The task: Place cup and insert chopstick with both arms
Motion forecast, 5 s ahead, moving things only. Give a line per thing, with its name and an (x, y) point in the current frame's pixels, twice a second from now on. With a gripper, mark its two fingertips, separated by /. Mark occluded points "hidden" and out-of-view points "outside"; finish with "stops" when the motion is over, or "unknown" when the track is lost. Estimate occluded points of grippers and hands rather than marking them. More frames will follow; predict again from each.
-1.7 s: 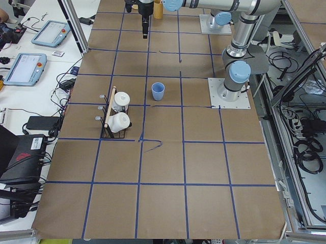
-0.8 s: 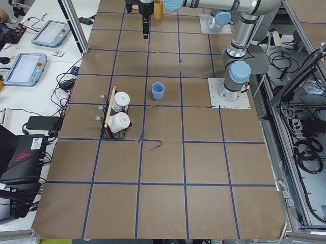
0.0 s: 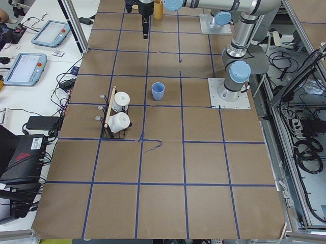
robot's left gripper: (146, 39)/(146, 29) (146, 39)/(145, 29) (146, 39)/(145, 29) (145, 40)/(145, 29) (145, 40)/(145, 29) (145, 40)/(145, 30) (146, 40)/(146, 30) (153, 55)/(153, 44) (160, 79)/(160, 69) (160, 87)/(160, 78) (160, 85)/(160, 83)

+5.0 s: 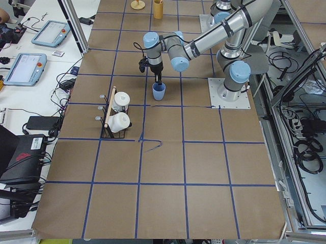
light blue cup: (159, 91) (162, 77) (165, 62) (168, 47) (170, 46) (172, 46) stops
robot's left gripper: (160, 85)/(160, 84) (157, 78)/(157, 77) (156, 51)/(156, 51) (167, 40)/(167, 40) (175, 37)/(175, 37) (175, 40)/(175, 39) (172, 40)/(172, 36) (157, 40)/(157, 31) (151, 42)/(151, 32) (155, 42)/(154, 32) (155, 42)/(154, 32)

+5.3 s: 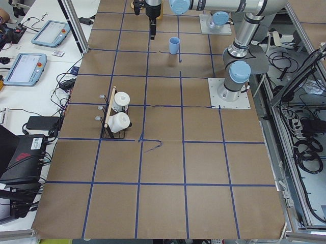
pink chopstick: hidden (171, 19) (173, 22) (176, 27) (177, 32) (177, 35) (179, 38) (180, 40) stops
robot's right gripper: outside (179, 1)/(179, 1) (185, 13)/(185, 13) (186, 20)/(186, 19) (187, 23)/(187, 23) (184, 28)/(184, 27) (183, 30)/(183, 29) (183, 31)/(183, 28) (176, 28)/(176, 22) (166, 14)/(165, 6) outside

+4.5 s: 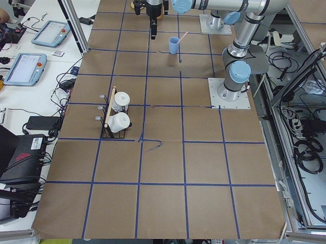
robot's right gripper: (167, 15)/(166, 7) outside outside outside outside outside stops

